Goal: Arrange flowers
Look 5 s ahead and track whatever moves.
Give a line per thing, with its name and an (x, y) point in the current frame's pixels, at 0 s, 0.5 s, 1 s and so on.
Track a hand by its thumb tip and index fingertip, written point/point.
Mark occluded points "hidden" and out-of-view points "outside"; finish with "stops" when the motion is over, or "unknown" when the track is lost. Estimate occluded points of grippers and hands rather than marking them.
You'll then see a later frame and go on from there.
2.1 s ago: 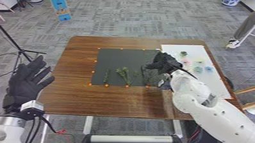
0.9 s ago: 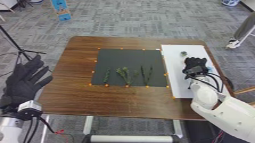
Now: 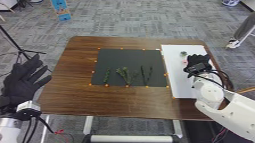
white flower: (188, 69) (188, 69) (189, 69) (161, 62) (132, 58) (109, 63) (104, 69) (101, 70) (96, 73) (96, 79) (97, 79)
left hand: (17, 64)/(38, 55) (18, 64)/(38, 55) (18, 64)/(39, 56) (7, 58)/(26, 48) (0, 53)/(22, 43) (10, 46)/(37, 38) (27, 34)/(54, 26) (37, 30)/(63, 22) (41, 28)/(67, 21) (41, 28)/(68, 21) (37, 32)/(64, 24)
right hand: (184, 70)/(188, 58) (187, 73)/(191, 61) (189, 73)/(191, 64) (163, 65)/(163, 57) (136, 61)/(133, 53) (113, 65)/(108, 57) (106, 69)/(101, 63) (102, 71)/(97, 64) (98, 72)/(93, 65) (98, 72)/(94, 64) (97, 69)/(92, 59)

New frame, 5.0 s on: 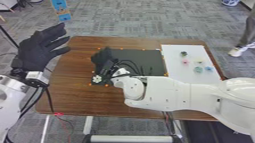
pale teal flower: (198, 70) (198, 70) hidden hidden (198, 70) (198, 70) (198, 70) (193, 68) (160, 62) (129, 61) (115, 62)
left hand: (37, 32)/(64, 24) (41, 50)/(64, 40) (41, 55)/(63, 46) (41, 59)/(62, 50) (39, 60)/(60, 51) (39, 60)/(60, 51) (37, 59)/(58, 50) (27, 57)/(50, 48) (11, 58)/(35, 47) (28, 47)/(52, 37) (42, 39)/(66, 30)
right hand: (97, 69)/(92, 59) (123, 47)/(123, 35) (163, 60)/(167, 48) (195, 71)/(201, 61) (199, 75)/(205, 65) (196, 73)/(201, 63) (197, 72)/(200, 65) (193, 70)/(196, 63) (163, 66)/(162, 57) (133, 64)/(130, 55) (118, 65)/(114, 56)

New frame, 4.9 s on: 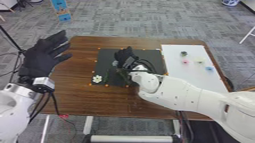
pale teal flower: (116, 63) (112, 59) (111, 59) (109, 60) (107, 60) (105, 60) (104, 60) (103, 61) (102, 62) stops
left hand: (41, 40)/(65, 31) (46, 37)/(71, 27) (48, 34)/(73, 24) (49, 31)/(75, 21) (49, 31)/(75, 21) (48, 31)/(74, 21) (50, 30)/(76, 20) (53, 29)/(78, 18) (53, 29)/(78, 18) (51, 31)/(76, 20) (49, 32)/(74, 22)
right hand: (119, 66)/(115, 57) (115, 61)/(111, 52) (114, 61)/(110, 52) (112, 62)/(108, 53) (111, 61)/(106, 52) (110, 60)/(104, 48) (108, 59)/(102, 49) (107, 61)/(101, 53) (107, 64)/(102, 57) (110, 65)/(106, 58) (112, 66)/(110, 59)

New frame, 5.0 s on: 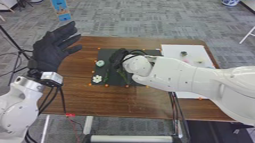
pale teal flower: (100, 63) (100, 63) (100, 63) hidden hidden (106, 59) (105, 59) (105, 60) hidden hidden hidden
left hand: (49, 32)/(74, 22) (51, 31)/(76, 21) (53, 29)/(79, 19) (54, 28)/(80, 18) (50, 29)/(76, 19) (49, 31)/(75, 21) (52, 29)/(78, 19) (54, 28)/(80, 18) (53, 29)/(78, 18) (52, 30)/(77, 19) (52, 31)/(77, 21)
right hand: (112, 66)/(110, 59) (105, 63)/(101, 55) (99, 62)/(93, 53) (99, 68)/(96, 60) (100, 70)/(98, 62) (104, 59)/(100, 50) (108, 59)/(103, 50) (109, 62)/(105, 54) (109, 65)/(105, 57) (108, 68)/(105, 60) (107, 68)/(104, 60)

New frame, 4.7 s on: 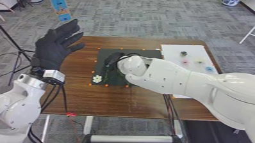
blue flower: (209, 69) (209, 69) (209, 69) (209, 69) (209, 69) hidden hidden hidden (209, 69) (207, 66) (171, 62)
pale yellow flower: (200, 60) (200, 60) (200, 60) (200, 60) (200, 60) hidden hidden (207, 60) stops
left hand: (51, 30)/(76, 19) (52, 32)/(77, 22) (53, 34)/(77, 25) (52, 44)/(75, 35) (50, 55)/(72, 46) (49, 59)/(70, 50) (49, 61)/(69, 53) (48, 62)/(69, 54) (48, 62)/(69, 54) (47, 62)/(67, 54) (31, 60)/(53, 50)
right hand: (108, 69)/(106, 62) (107, 67)/(103, 59) (106, 65)/(100, 57) (130, 62)/(129, 51) (155, 60)/(158, 46) (171, 63)/(176, 50) (186, 67)/(191, 56) (201, 71)/(208, 60) (205, 72)/(212, 63) (204, 69)/(208, 62) (171, 66)/(171, 57)

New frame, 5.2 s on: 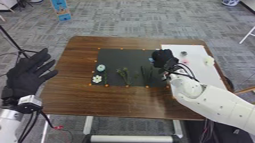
blue flower: (153, 60) (139, 62) (126, 64) (120, 67) (118, 71) stops
pink flower: (185, 62) (185, 62) (185, 62) (185, 62) (185, 62) (185, 62) hidden hidden hidden (178, 60) (172, 59)
left hand: (24, 59)/(47, 49) (24, 59)/(48, 49) (24, 59)/(49, 49) (26, 58)/(50, 48) (28, 56)/(52, 46) (27, 57)/(51, 48) (26, 60)/(49, 51) (26, 62)/(49, 52) stops
right hand: (155, 64)/(153, 56) (141, 66)/(139, 57) (128, 67)/(124, 59) (123, 68)/(118, 60) (123, 70)/(117, 61) (122, 61)/(118, 48) (153, 54)/(155, 40) (168, 53)/(172, 40) (172, 56)/(175, 45) (175, 59)/(178, 50) (173, 61)/(174, 52)

